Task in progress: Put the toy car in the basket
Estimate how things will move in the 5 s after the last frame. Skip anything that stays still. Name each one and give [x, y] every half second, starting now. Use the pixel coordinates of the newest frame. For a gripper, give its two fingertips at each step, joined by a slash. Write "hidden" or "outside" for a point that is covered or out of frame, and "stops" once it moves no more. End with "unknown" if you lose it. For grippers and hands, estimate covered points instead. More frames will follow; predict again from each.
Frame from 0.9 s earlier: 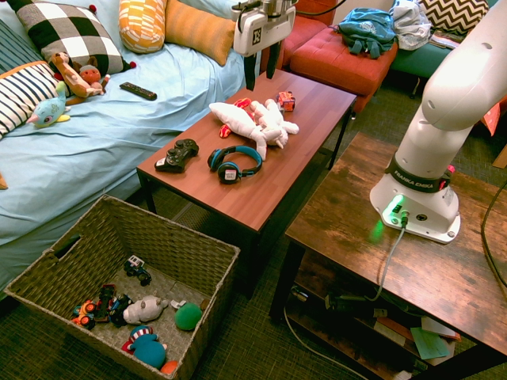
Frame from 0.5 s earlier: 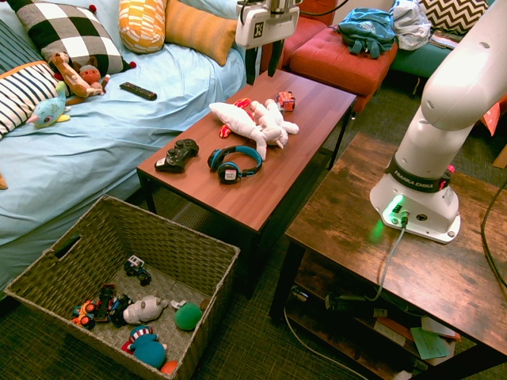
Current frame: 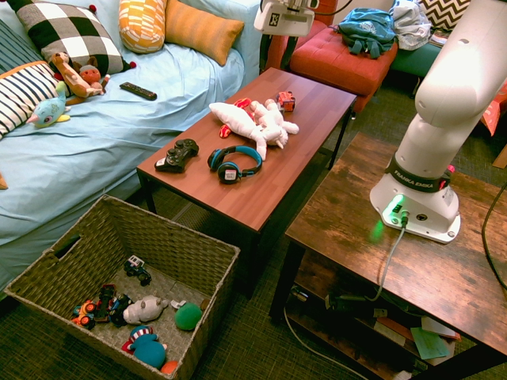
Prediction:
red toy fire truck: [286, 101] [286, 101] [286, 101] [286, 101] [286, 101] [287, 101] [293, 67] [266, 100] [233, 145] [207, 187] [204, 221]
robot gripper: [261, 73]/[284, 69] [271, 83]/[293, 81] [280, 93]/[302, 93] [280, 97]/[299, 97] [278, 100]/[293, 99] [280, 100]/[292, 98] [286, 65]/[300, 64] [260, 102]/[272, 95] [229, 151]/[239, 137] [203, 197]/[211, 177] [200, 233]/[206, 211]

